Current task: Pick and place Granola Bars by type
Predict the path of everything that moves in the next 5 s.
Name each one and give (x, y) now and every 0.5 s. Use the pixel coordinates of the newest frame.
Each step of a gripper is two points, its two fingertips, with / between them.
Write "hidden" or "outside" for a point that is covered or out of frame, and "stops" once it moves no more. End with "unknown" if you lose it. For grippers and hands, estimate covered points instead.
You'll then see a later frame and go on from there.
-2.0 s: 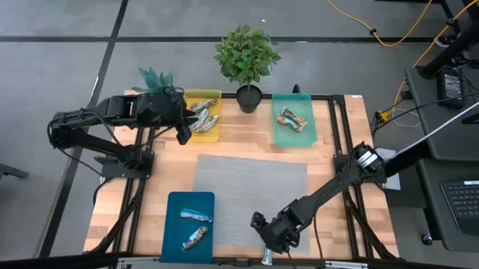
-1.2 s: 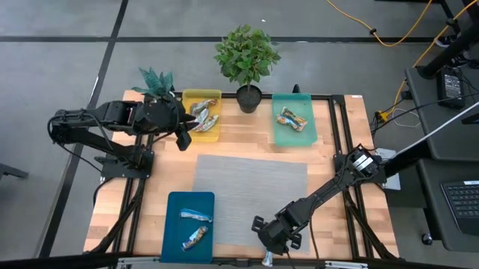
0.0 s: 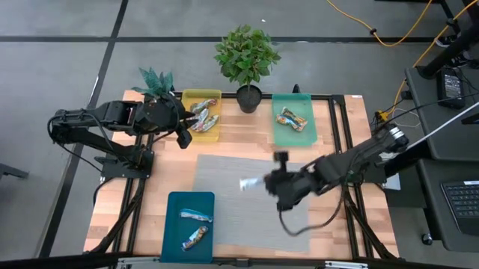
white and blue wrapped granola bar: (254, 183) (263, 136) (297, 87) (318, 66) (309, 64) (302, 83) (295, 99) (296, 104) (294, 108) stops
silver wrapped granola bar: (195, 123) (195, 119) (195, 114) (196, 110) (197, 110) (196, 111) (195, 111) (192, 113) stops
robot's left gripper: (196, 116)/(198, 120) (194, 113)/(197, 117) (195, 113)/(198, 118) (193, 109)/(197, 114) (190, 103)/(194, 107) (191, 105)/(195, 109) (193, 105)/(197, 109) (194, 104)/(198, 107) (194, 104)/(198, 108) (194, 104)/(198, 108) (181, 106)/(181, 107)
robot's right gripper: (265, 180)/(265, 180) (274, 142)/(274, 142) (303, 101)/(303, 101) (329, 78)/(329, 78) (316, 70)/(316, 69) (309, 92)/(309, 92) (302, 104)/(302, 104) (303, 109)/(303, 109) (300, 111)/(300, 111) (299, 108)/(302, 106) (287, 96)/(287, 96)

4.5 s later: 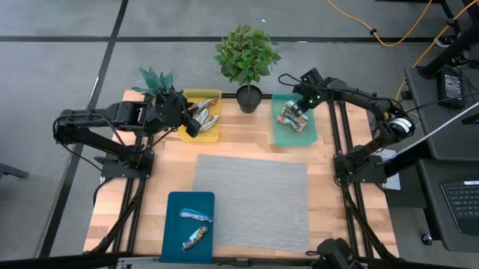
robot's left gripper: (194, 104)/(198, 108) (181, 106)/(181, 107) (184, 132)/(184, 132) (184, 141)/(184, 141) (188, 146)/(188, 146) stops
robot's right gripper: (299, 108)/(302, 106) (287, 96)/(287, 96) (298, 99)/(298, 98) (301, 105)/(301, 105) (300, 109)/(300, 109) (300, 114)/(300, 114) (303, 116)/(303, 116) (316, 131)/(316, 131) (311, 144)/(311, 144) (303, 150)/(303, 150) (300, 151)/(300, 151)

